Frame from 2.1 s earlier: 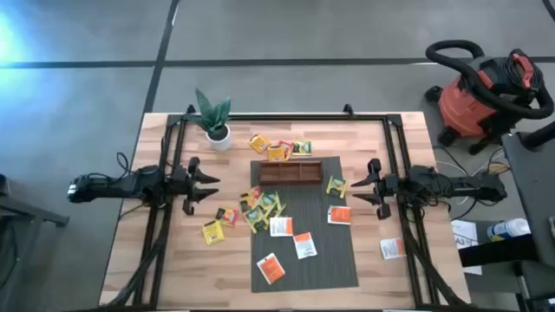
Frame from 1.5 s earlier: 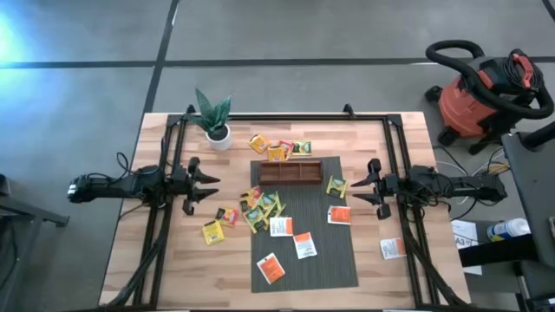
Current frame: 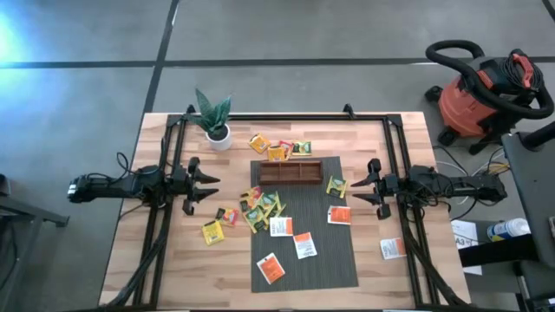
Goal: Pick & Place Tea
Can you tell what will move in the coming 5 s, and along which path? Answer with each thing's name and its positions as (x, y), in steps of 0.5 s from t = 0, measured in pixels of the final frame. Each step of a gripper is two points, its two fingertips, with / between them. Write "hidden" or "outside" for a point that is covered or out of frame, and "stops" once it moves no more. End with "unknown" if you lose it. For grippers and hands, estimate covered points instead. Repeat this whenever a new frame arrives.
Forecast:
robot's left gripper: (222, 183)/(221, 191) (222, 183)/(221, 191) (222, 183)/(221, 191) (219, 177)/(218, 184) (196, 161)/(191, 167) (190, 146)/(185, 151) (216, 145)/(219, 147) (248, 138)/(253, 141) (277, 137)/(282, 141) (290, 138)/(295, 142) (292, 144)/(296, 148)
robot's right gripper: (352, 195)/(350, 187) (353, 194)/(351, 186) (352, 174)/(351, 174) (358, 152)/(356, 154) (344, 152)/(344, 154) (343, 135)/(343, 137) (315, 133)/(319, 133) (317, 136)/(322, 135) (315, 139)/(320, 138) (318, 138)/(322, 137) (313, 144)/(318, 144)

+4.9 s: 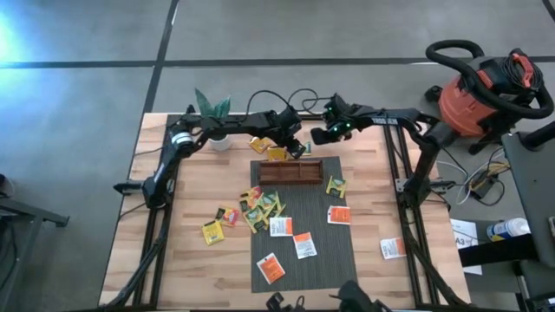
robot's left gripper: (293, 143)/(297, 148) (287, 144)/(292, 148) (287, 142)/(292, 146) (289, 147)/(293, 151) (289, 147)/(293, 150) (289, 147)/(293, 150) (284, 149)/(288, 153) (281, 148)/(286, 152) (284, 149)/(289, 152) (287, 148)/(291, 151) (290, 148)/(291, 149)
robot's right gripper: (315, 143)/(319, 143) (309, 144)/(313, 144) (305, 144)/(309, 142) (307, 144)/(311, 141) (302, 147)/(305, 145) (301, 149)/(302, 147) (301, 155)/(303, 153) (300, 154)/(301, 153) (297, 152)/(298, 151) stops

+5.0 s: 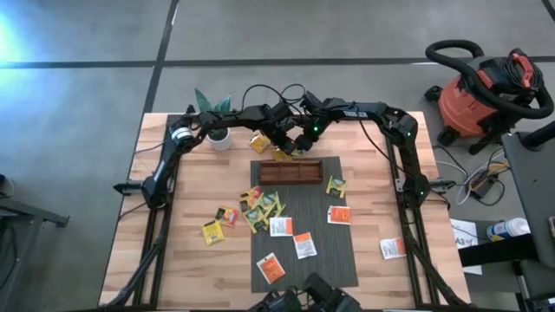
green tea packet: (294, 148) (288, 134) (275, 153) (270, 164) stops
robot's left gripper: (290, 148)/(291, 149) (284, 134)/(284, 134) (263, 155)/(263, 155) (262, 159)/(262, 159) (263, 161)/(263, 161) (267, 159)/(266, 162) (269, 150)/(268, 155) (258, 144)/(260, 149) (254, 146)/(257, 148) (251, 145)/(254, 146) (249, 147)/(252, 149)
robot's right gripper: (295, 152)/(296, 151) (296, 141)/(297, 140) (302, 128)/(303, 127) (301, 135)/(302, 134) (301, 135)/(302, 134) (301, 135)/(302, 134) (301, 135)/(302, 134) (301, 137)/(301, 136) (289, 142)/(290, 141) (286, 149)/(289, 145) (281, 153)/(284, 148)

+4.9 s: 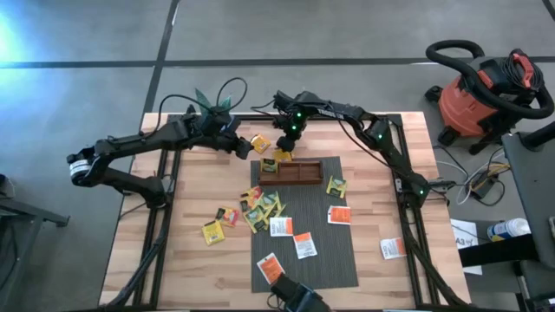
yellow-orange tea packet: (282, 154) (281, 154) (284, 149) (298, 128) (307, 118) (302, 118) (290, 110) (282, 110) stops
robot's left gripper: (250, 146)/(253, 147) (248, 149)/(251, 150) (248, 149)/(251, 151) (259, 137)/(261, 138) (264, 113)/(265, 112) (271, 134)/(274, 139) (274, 131)/(277, 136) (271, 122)/(275, 127) (272, 116)/(276, 120) (272, 111)/(275, 115) (272, 113)/(274, 116)
robot's right gripper: (282, 152)/(285, 148) (283, 152)/(285, 148) (283, 149)/(283, 149) (292, 105)/(292, 105) (306, 115)/(306, 115) (307, 122)/(307, 122) (295, 117)/(295, 117) (287, 115)/(287, 115) (287, 114)/(287, 114) (280, 116)/(280, 116) (278, 116)/(278, 116)

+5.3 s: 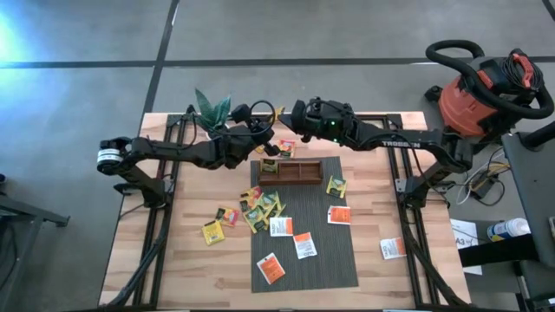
yellow-orange tea packet: (277, 114) (285, 124) (292, 133) (294, 136) (295, 136) (295, 136) (296, 136) (296, 136) (301, 137) (307, 147) (306, 165)
robot's left gripper: (273, 114)/(273, 115) (275, 118)/(275, 119) (291, 137)/(291, 138) (293, 138)/(293, 139) (292, 138)/(293, 139) (293, 138)/(294, 139) (295, 137)/(295, 138) (295, 137)/(295, 138) (294, 134)/(295, 138) (273, 133)/(276, 137) (243, 120)/(246, 124)
robot's right gripper: (277, 118)/(277, 118) (293, 130)/(294, 128) (310, 129)/(311, 124) (301, 133)/(303, 124) (304, 133)/(306, 121) (300, 135)/(302, 124) (300, 136)/(301, 128) (300, 133)/(300, 133) (303, 131)/(303, 131) (314, 150)/(314, 150) (311, 162)/(311, 162)

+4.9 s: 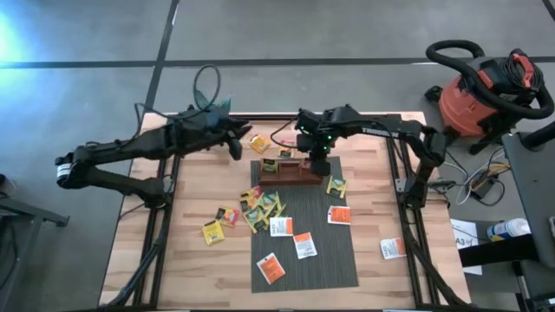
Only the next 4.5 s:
yellow-orange tea packet: (306, 164) (306, 168) (308, 162) (302, 161) (296, 160) (294, 160) stops
robot's right gripper: (311, 161)/(311, 161) (313, 162)/(313, 162) (315, 159)/(315, 159) (318, 162)/(318, 162) (305, 158)/(305, 158) (322, 148)/(322, 148) (341, 159)/(341, 159) (326, 160)/(326, 160) (326, 153)/(326, 153) (310, 157)/(310, 157)

